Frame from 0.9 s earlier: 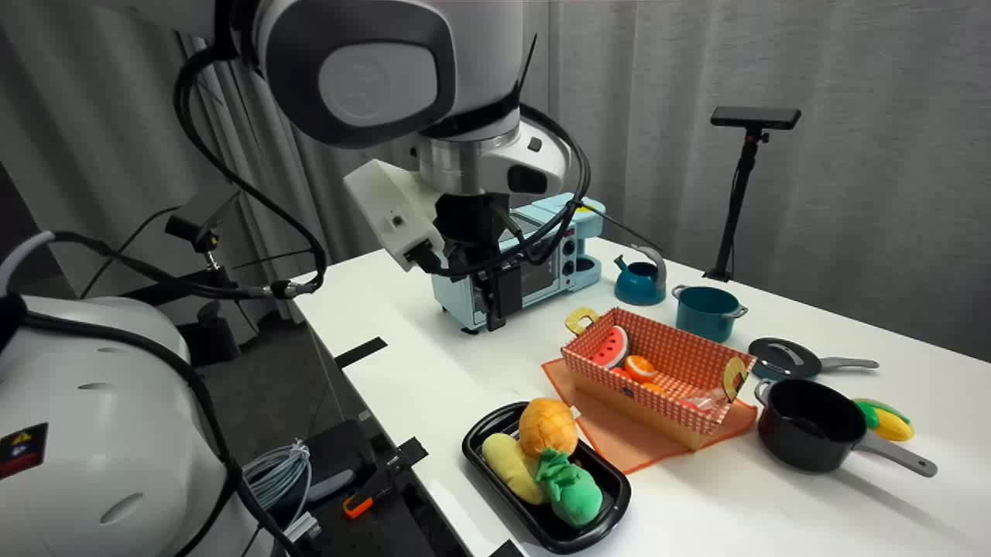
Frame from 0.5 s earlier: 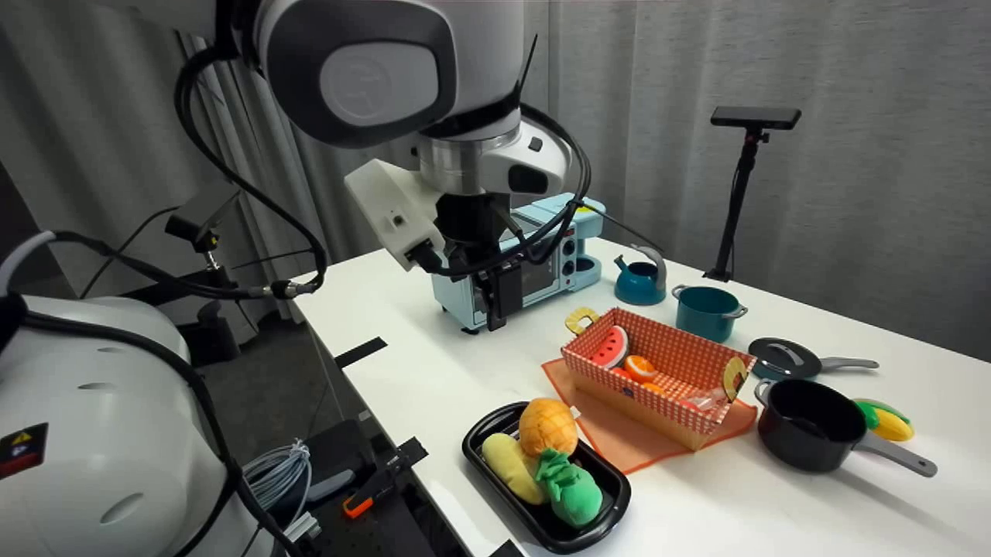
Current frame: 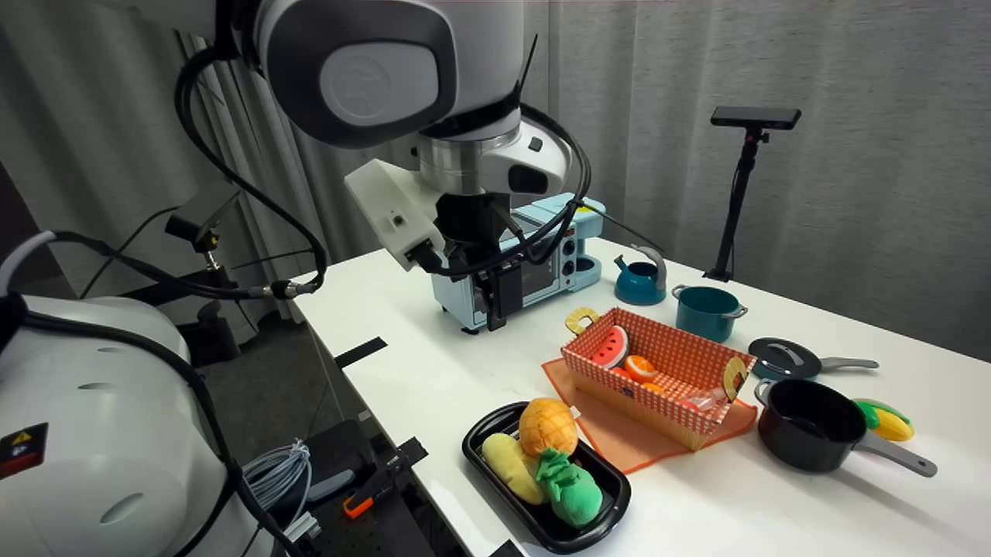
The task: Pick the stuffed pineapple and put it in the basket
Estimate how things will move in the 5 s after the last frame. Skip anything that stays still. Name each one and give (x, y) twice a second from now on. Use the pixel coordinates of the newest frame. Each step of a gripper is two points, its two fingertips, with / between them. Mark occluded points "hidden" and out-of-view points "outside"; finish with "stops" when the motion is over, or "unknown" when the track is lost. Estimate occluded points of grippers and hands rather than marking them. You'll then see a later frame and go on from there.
stuffed pineapple: (550, 439) (550, 439) (550, 439) (550, 439) (548, 441) (547, 439) (546, 436) (544, 441) (546, 419) (552, 374) (557, 330)
gripper: (496, 326)/(461, 282) (497, 328)/(462, 285) (527, 357)/(485, 327) (575, 370)/(528, 354) (620, 416)/(568, 399) (593, 435)/(547, 407) (567, 431)/(529, 396) (554, 449)/(524, 416) (543, 436)/(531, 424) (541, 387)/(533, 384) (555, 331)/(547, 331)

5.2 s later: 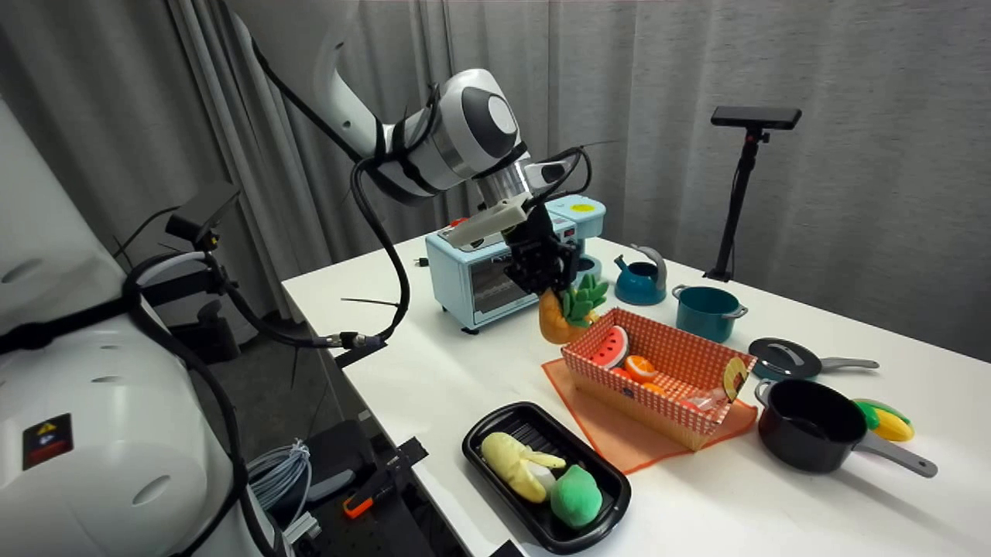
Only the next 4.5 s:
stuffed pineapple: (568, 311) (619, 287) (677, 295) (704, 316) (687, 325) (672, 336) (674, 350) (676, 364) stops
gripper: (567, 311)/(559, 312) (609, 280)/(601, 283) (679, 298)/(670, 300) (705, 318)/(695, 319) (688, 326)/(679, 326) (660, 327)/(652, 325) (668, 322)/(640, 312) (671, 310)/(627, 296) (659, 293)/(614, 282) (657, 294)/(613, 283)

